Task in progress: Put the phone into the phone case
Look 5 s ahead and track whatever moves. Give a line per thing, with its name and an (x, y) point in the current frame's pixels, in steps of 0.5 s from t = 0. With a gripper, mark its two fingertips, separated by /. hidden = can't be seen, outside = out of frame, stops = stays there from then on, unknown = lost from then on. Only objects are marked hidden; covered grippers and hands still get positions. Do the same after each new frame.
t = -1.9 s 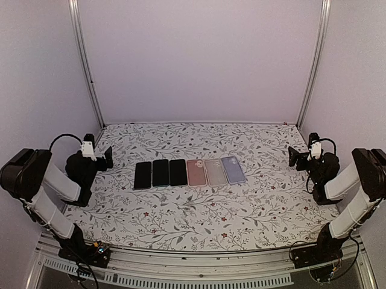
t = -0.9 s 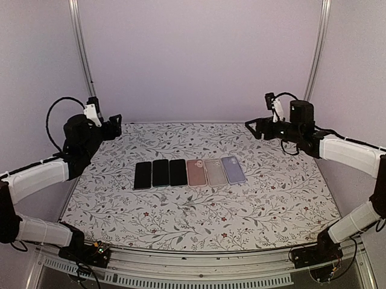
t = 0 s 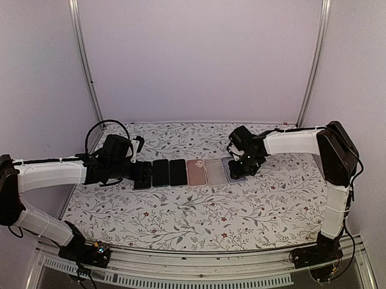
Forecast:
black phone: (178, 172) (178, 172) (178, 172) (178, 172) (178, 172) (178, 172) (178, 172) (178, 172) (179, 174) (180, 175) (193, 193)
lavender phone case: (233, 170) (233, 170) (238, 180) (242, 189) (242, 190) (242, 190) (242, 190) (245, 191) stops
clear phone case: (215, 172) (215, 172) (215, 173) (215, 173) (215, 173) (215, 173) (215, 173) (221, 173) (222, 173) stops
pink phone case: (196, 173) (196, 173) (196, 173) (196, 173) (196, 173) (196, 173) (197, 173) (202, 173) (204, 172) stops
robot's left gripper: (139, 168)/(154, 171) (140, 167)/(156, 171) (141, 167)/(156, 170) (140, 168)/(155, 171) (140, 169)/(155, 173) (144, 177)/(158, 180) (156, 178)/(165, 181) (146, 178)/(156, 181) (144, 175)/(155, 178) (145, 177)/(156, 180) (145, 178)/(155, 181)
robot's right gripper: (232, 176)/(239, 174) (233, 181)/(237, 179) (240, 193)/(244, 192) (241, 190)/(246, 189) (200, 162)/(214, 158) (176, 173)/(186, 171) (181, 177)/(187, 176) (187, 176)/(193, 174) (171, 175)/(191, 169) (170, 178)/(188, 171) (191, 209)/(207, 199)

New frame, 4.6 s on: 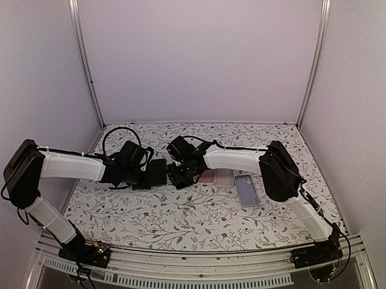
black phone: (180, 176) (197, 199) (211, 218) (211, 218) (211, 216) (208, 205) (241, 180) (247, 185) (249, 190) stops
robot's right gripper: (172, 181)/(188, 174) (203, 223)/(221, 210) (206, 227)/(225, 213) (201, 223)/(220, 208) (203, 220)/(217, 209) (200, 210)/(216, 200) (233, 179)/(251, 175) (239, 181)/(256, 181) (241, 185)/(259, 185) (240, 190)/(258, 190) (239, 200)/(262, 198)

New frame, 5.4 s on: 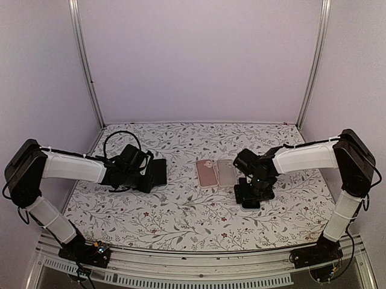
black phone: (249, 193) (247, 193) (239, 193) (228, 188) (220, 182) (211, 185) (203, 188) (204, 189) (204, 191) (205, 190) (207, 185)
lavender phone case: (249, 194) (247, 193) (239, 194) (228, 188) (220, 182) (210, 185) (203, 188) (204, 189) (204, 190) (205, 190) (207, 185)
robot's left gripper: (144, 181)/(154, 185) (144, 182)/(154, 185) (165, 172)/(177, 175) (209, 180)/(221, 180) (212, 175)/(218, 175) (208, 174)/(211, 174) (199, 178)/(201, 180) (201, 182)/(203, 185) (202, 183)/(203, 187) (192, 189)/(196, 199) (195, 184)/(197, 194)
robot's right gripper: (238, 201)/(261, 199) (239, 201)/(257, 198) (239, 208)/(256, 204) (229, 204)/(245, 200) (214, 195)/(229, 189) (205, 195)/(222, 187) (214, 189)/(227, 180) (212, 188)/(214, 174) (207, 183)/(207, 178) (208, 184)/(208, 181) (212, 180)/(211, 177)

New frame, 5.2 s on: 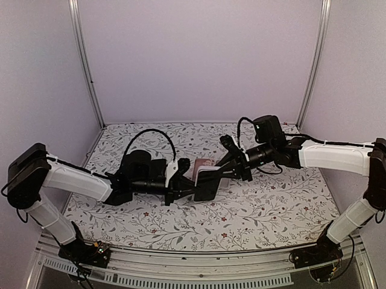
black phone: (207, 184) (206, 183) (202, 184) (201, 187) (200, 187) (203, 180) (206, 174) (204, 170) (200, 161) (200, 159) (200, 158)
lavender phone case: (207, 183) (206, 182) (202, 183) (201, 186) (200, 186) (203, 180) (206, 173) (204, 169) (200, 161) stops
robot's left gripper: (199, 188)/(199, 189) (203, 182)/(204, 186) (200, 185)/(201, 187) (203, 189)/(203, 191) (202, 188)/(203, 190) (203, 179)/(203, 182) (201, 176)/(203, 184) (199, 179)/(200, 181) (197, 174)/(198, 176) (195, 162)/(195, 164) (195, 162)/(196, 165)
robot's right gripper: (212, 176)/(212, 173) (209, 175)/(209, 172) (207, 186)/(201, 165) (198, 181)/(196, 174) (201, 185)/(197, 167) (208, 172)/(207, 170) (211, 168)/(210, 165) (214, 170)/(208, 151) (207, 183)/(200, 164) (205, 179)/(201, 166) (205, 178)/(201, 162)

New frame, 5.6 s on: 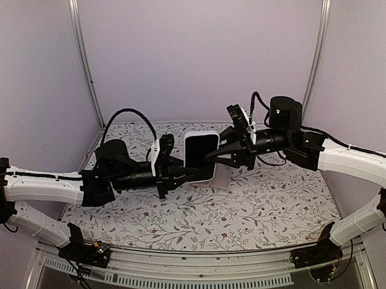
black phone: (201, 157) (204, 156) (208, 158) (209, 160) (209, 162) (214, 157) (213, 155) (212, 153) (217, 147) (239, 148) (260, 168)
lavender phone case: (201, 157) (204, 156) (208, 158) (209, 160) (209, 162) (214, 157) (213, 155) (212, 153) (217, 147) (239, 148) (260, 168)
robot's left gripper: (198, 168)/(199, 171) (197, 164)/(199, 172) (193, 145)/(198, 160) (199, 144)/(203, 154) (197, 145)/(203, 165) (202, 169)/(202, 170) (205, 172)/(206, 174) (205, 170)/(206, 172) (203, 169)/(204, 172) (178, 150)/(190, 160) (169, 155)/(182, 163)
robot's right gripper: (206, 157)/(204, 149) (207, 151)/(207, 149) (212, 156)/(212, 154) (213, 158)/(212, 156) (213, 159)/(212, 157) (218, 154)/(217, 151) (217, 152)/(217, 149) (217, 161)/(213, 148) (212, 158)/(212, 155) (246, 145)/(247, 145) (261, 173)/(262, 173)

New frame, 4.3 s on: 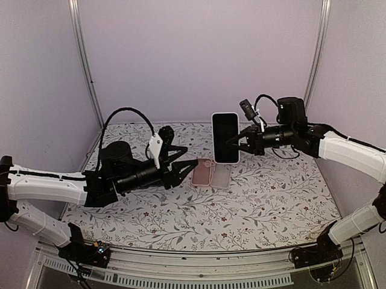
black phone: (226, 138) (258, 164) (262, 174) (264, 179) stops
lavender phone case: (226, 138) (258, 164) (262, 174) (264, 180) stops
clear phone case: (221, 175) (221, 175) (221, 175) (221, 175) (221, 175) (221, 176) (232, 186) (237, 192) stops
robot's left gripper: (187, 150)/(197, 162) (173, 153)/(185, 162) (164, 161)/(177, 168) (151, 167)/(169, 175) (152, 170)/(171, 177) (152, 173)/(171, 180) (149, 173)/(169, 178) (153, 173)/(169, 176) (168, 177)/(182, 180) (148, 168)/(164, 170) (156, 175)/(167, 175)
robot's right gripper: (229, 143)/(229, 142) (259, 166)/(260, 166) (263, 177)/(266, 178) (269, 174)/(276, 176) (241, 158)/(251, 158) (227, 170)/(232, 170) (238, 178)/(238, 178) (246, 189)/(250, 187) (245, 183)/(253, 182) (210, 160)/(218, 158) (184, 169)/(191, 168)

